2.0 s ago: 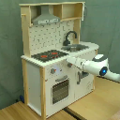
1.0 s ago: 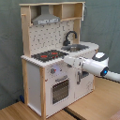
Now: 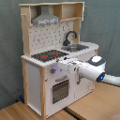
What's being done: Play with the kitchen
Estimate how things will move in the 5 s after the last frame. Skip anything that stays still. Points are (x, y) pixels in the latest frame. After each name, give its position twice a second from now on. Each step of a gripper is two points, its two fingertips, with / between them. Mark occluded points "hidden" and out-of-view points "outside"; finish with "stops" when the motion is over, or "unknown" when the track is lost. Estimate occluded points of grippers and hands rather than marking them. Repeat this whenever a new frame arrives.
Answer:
gripper: (57, 60)/(64, 58) (57, 64)/(64, 63) (58, 68)/(64, 69) (57, 68)/(64, 70) (54, 69)/(60, 71) (51, 70)/(57, 72) (53, 71)/(53, 71) stops

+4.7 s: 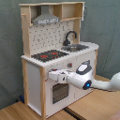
gripper: (53, 70)/(53, 70) (53, 71)/(53, 71) (53, 71)/(53, 71) (50, 71)/(58, 67) (55, 69)/(63, 66) (59, 65)/(67, 62) (62, 53)/(70, 51) (67, 39)/(76, 39) (73, 28)/(81, 31) (80, 17)/(88, 23) (88, 10)/(94, 18)

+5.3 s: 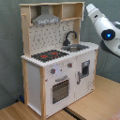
white toy microwave door: (83, 11) (83, 11) (83, 11) (83, 11) (83, 11) (83, 11) (83, 11) (83, 11) (82, 11) (79, 11) (76, 11)
gripper: (92, 8)/(98, 17) (100, 5)/(104, 15) (107, 3)/(109, 15) (108, 5)/(109, 17) (107, 6)/(108, 18) (106, 12)/(106, 12) (102, 12)/(102, 12) (96, 12)/(96, 12) (88, 13)/(88, 13) (82, 13)/(82, 13) (77, 12)/(77, 12)

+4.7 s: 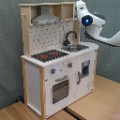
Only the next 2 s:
white toy microwave door: (78, 11) (76, 11) (74, 11) (72, 11) (72, 11)
gripper: (80, 13)/(80, 13) (75, 12)/(75, 12) (71, 12)/(71, 12) (69, 11)/(69, 11) (70, 10)/(70, 10)

